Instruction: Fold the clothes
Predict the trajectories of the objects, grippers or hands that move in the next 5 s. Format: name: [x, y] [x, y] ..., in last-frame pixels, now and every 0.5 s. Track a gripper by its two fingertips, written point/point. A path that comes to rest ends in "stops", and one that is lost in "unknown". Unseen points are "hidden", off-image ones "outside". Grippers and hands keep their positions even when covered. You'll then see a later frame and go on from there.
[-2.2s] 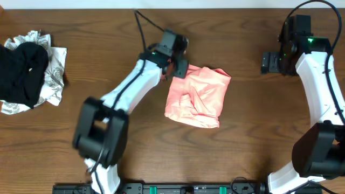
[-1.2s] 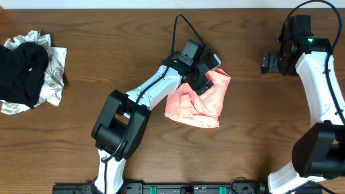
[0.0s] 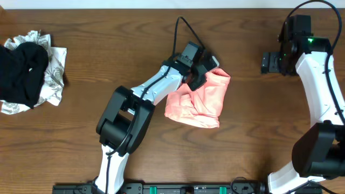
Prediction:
robot's left gripper: [202, 75]/[204, 78] [185, 64]/[189, 67] [178, 57]/[193, 65] [180, 84]/[197, 93] [186, 97]/[203, 105] [175, 98]/[198, 98] [172, 106]/[194, 101] [183, 104]/[184, 104] [181, 106]/[182, 106] [179, 104]/[179, 104] [165, 107]/[183, 113]

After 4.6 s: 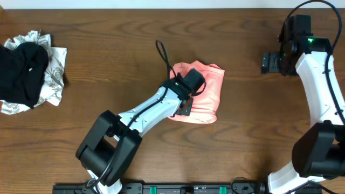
robot's left gripper: [177, 106]/[179, 106] [163, 107]/[183, 113] [171, 80]/[194, 86] [185, 74]/[205, 78] [186, 68]/[206, 77] [170, 88]/[192, 94] [164, 107]/[185, 111] [170, 83]/[193, 88] [168, 84]/[192, 90] [173, 93]/[194, 95] [170, 92]/[191, 95]

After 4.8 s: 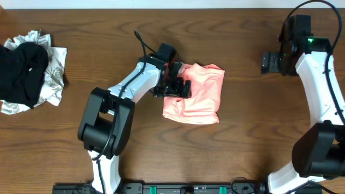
pink folded garment: [194, 94] [195, 94] [195, 94] [196, 94] [206, 95] [209, 95] [203, 94] [200, 93] [200, 93] [196, 93] [182, 84]
robot's left gripper: [171, 93]/[191, 96] [165, 89]/[186, 92] [172, 92]/[193, 94] [178, 95]/[198, 97] [186, 97]/[200, 99] [195, 100]/[196, 101] [181, 93]/[186, 94] [169, 85]/[191, 90] [176, 89]/[198, 95] [187, 93]/[187, 93] [176, 75]/[176, 75]

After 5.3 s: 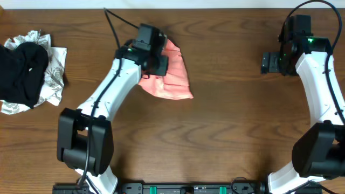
pink folded garment: [165, 72] [130, 44] [85, 48] [41, 51] [23, 57] [23, 60] [23, 60] [24, 59] [26, 59] stops
robot's left gripper: [162, 65]/[162, 65] [122, 36]/[123, 36] [63, 15]/[63, 15] outside [3, 65]/[4, 63] outside outside/[3, 52] [24, 78]/[31, 61] [38, 66]/[39, 60] [16, 55]/[21, 37] [6, 61]/[14, 49]

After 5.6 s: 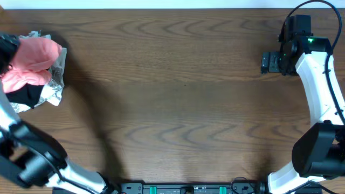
robot's left gripper: [5, 57]/[14, 41] [15, 19]/outside stops
robot's right gripper: [266, 67]/[295, 69] [266, 67]/[295, 69] [266, 67]/[295, 69] [266, 67]/[295, 69] [266, 67]/[295, 69] [266, 65]/[296, 67] [268, 65]/[310, 61] [271, 119]/[309, 114] [251, 107]/[284, 103] [242, 107]/[271, 103] [238, 112]/[266, 108]

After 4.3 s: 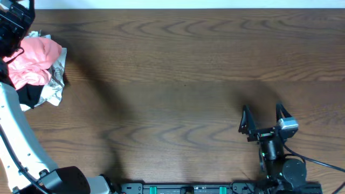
robot's left gripper: [15, 20]/outside [15, 20]/outside [15, 20]/outside [15, 20]/outside [29, 15]/outside [113, 31]/[135, 27] [125, 102]/[145, 101] [101, 114]/[124, 108] [95, 113]/[123, 112] [90, 111]/[120, 111] [90, 111]/[120, 111]
robot's right gripper: [246, 106]/[275, 102] [240, 110]/[268, 106] [237, 112]/[265, 108] stops

